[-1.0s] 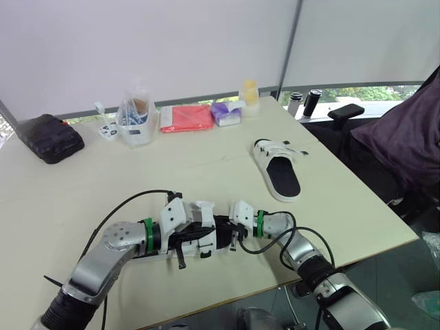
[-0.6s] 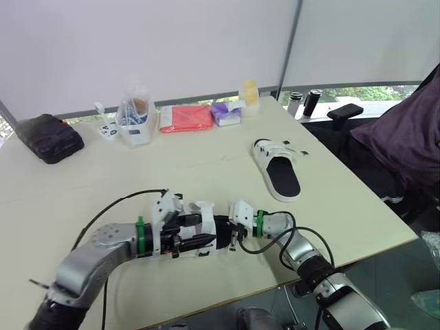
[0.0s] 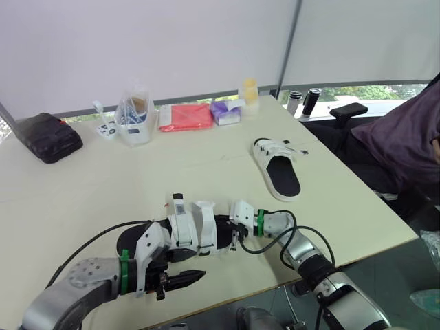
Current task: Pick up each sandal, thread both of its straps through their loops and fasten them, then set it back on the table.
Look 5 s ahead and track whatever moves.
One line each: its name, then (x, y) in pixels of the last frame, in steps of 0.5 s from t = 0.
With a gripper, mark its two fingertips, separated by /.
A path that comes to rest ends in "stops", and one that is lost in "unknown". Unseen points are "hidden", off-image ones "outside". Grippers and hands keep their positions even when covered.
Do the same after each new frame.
left gripper: (197, 252)/(206, 273) (201, 252)/(211, 271) (206, 251)/(217, 269) (209, 255)/(219, 270) (205, 276)/(209, 285) (211, 269)/(212, 273) (222, 230)/(223, 233) (210, 208)/(216, 217) (198, 195)/(209, 210) (207, 199)/(210, 208) (215, 193)/(216, 198)

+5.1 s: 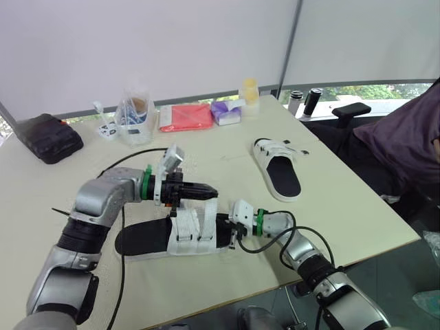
white sandal with straps: (175, 235) (175, 235) (176, 236) (185, 235) (201, 233) (208, 232) (211, 232) (214, 195) (210, 160) (198, 164) (187, 168)
left gripper: (217, 192)/(218, 195) (209, 191)/(210, 194) (200, 191)/(205, 201) (193, 197)/(202, 211) (187, 208)/(199, 222) (202, 219)/(214, 230) (228, 223)/(235, 226) (234, 183)/(236, 180) (224, 147)/(225, 145) (209, 158)/(207, 161) (193, 169)/(190, 178)
right gripper: (211, 215)/(211, 222) (211, 214)/(211, 221) (211, 215)/(211, 222) (229, 219)/(229, 224) (259, 225)/(259, 228) (282, 221)/(282, 223) (288, 219)/(288, 221) (283, 215)/(283, 218) (276, 210)/(276, 213) (273, 211)/(273, 213) (269, 211)/(269, 214)

